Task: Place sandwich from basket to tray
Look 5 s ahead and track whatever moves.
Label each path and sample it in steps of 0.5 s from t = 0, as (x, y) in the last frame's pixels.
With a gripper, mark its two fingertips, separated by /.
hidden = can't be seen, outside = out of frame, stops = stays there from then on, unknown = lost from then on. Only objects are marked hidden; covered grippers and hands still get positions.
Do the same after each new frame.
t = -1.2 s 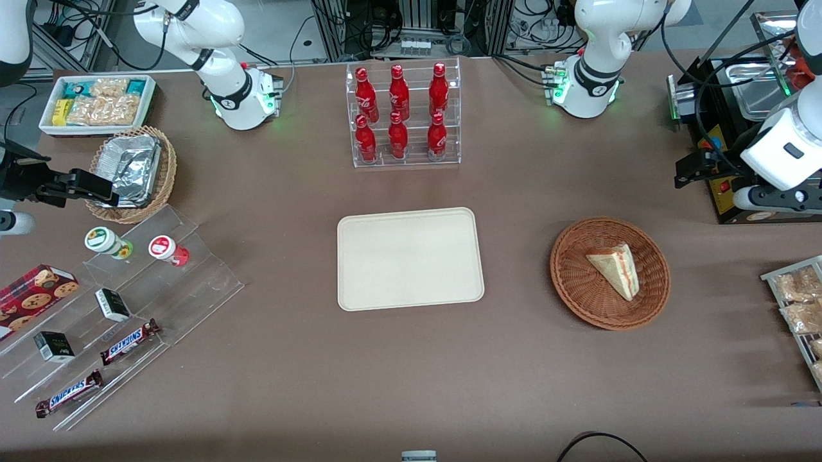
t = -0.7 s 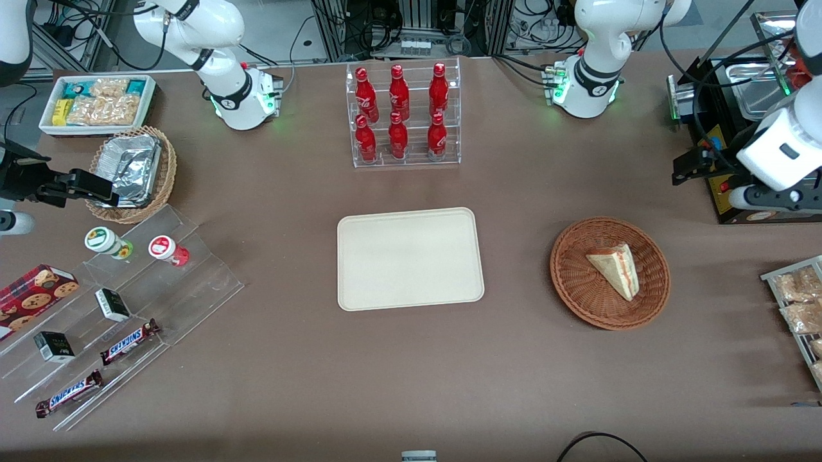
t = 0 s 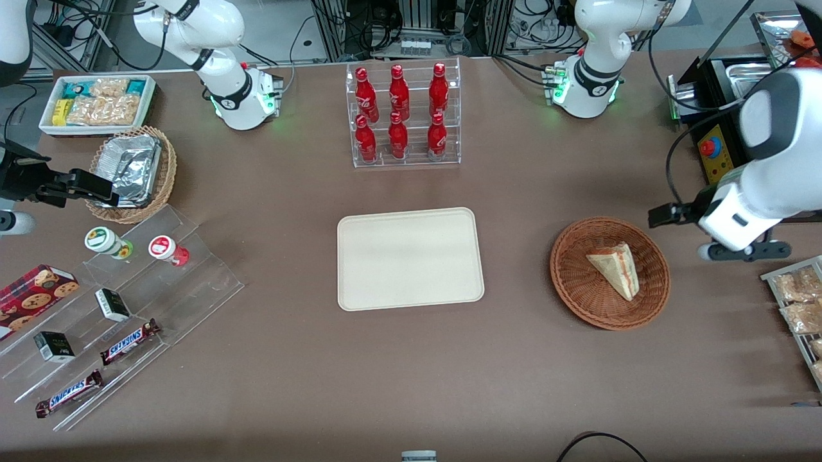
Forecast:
triangular sandwich: (616, 269) (616, 269) (616, 269) (616, 269) (614, 269) (599, 268) (576, 266) (508, 263) (443, 260) (413, 257) (413, 261)
gripper: (651, 224)/(695, 222) (630, 249)/(665, 235) (624, 258)/(652, 238) (613, 268)/(638, 246) (604, 270)/(627, 248) (612, 256)/(622, 249) (576, 252)/(582, 250) (501, 245)/(508, 244) (438, 241)/(443, 240) (407, 238)/(413, 237) (409, 246)/(414, 245)

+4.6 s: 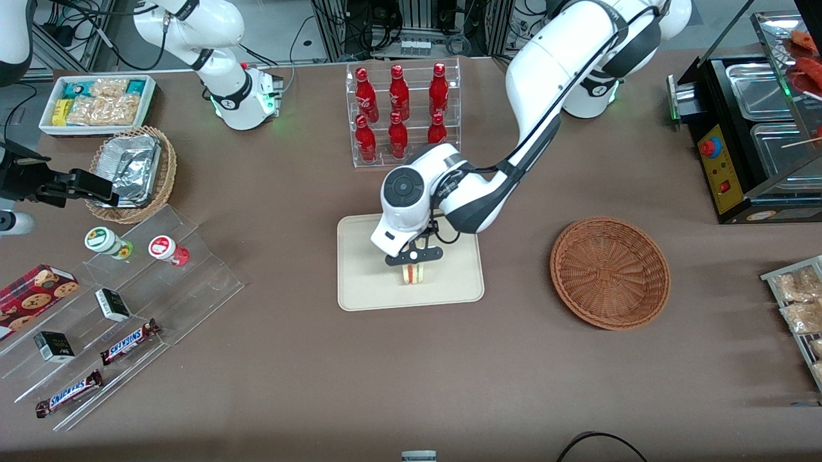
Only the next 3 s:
gripper: (408, 240)/(414, 239) (409, 246)/(414, 245) (409, 246)/(415, 246) (406, 247)/(419, 245) (393, 248)/(429, 241) (444, 266)/(485, 256) (515, 263)/(559, 258)

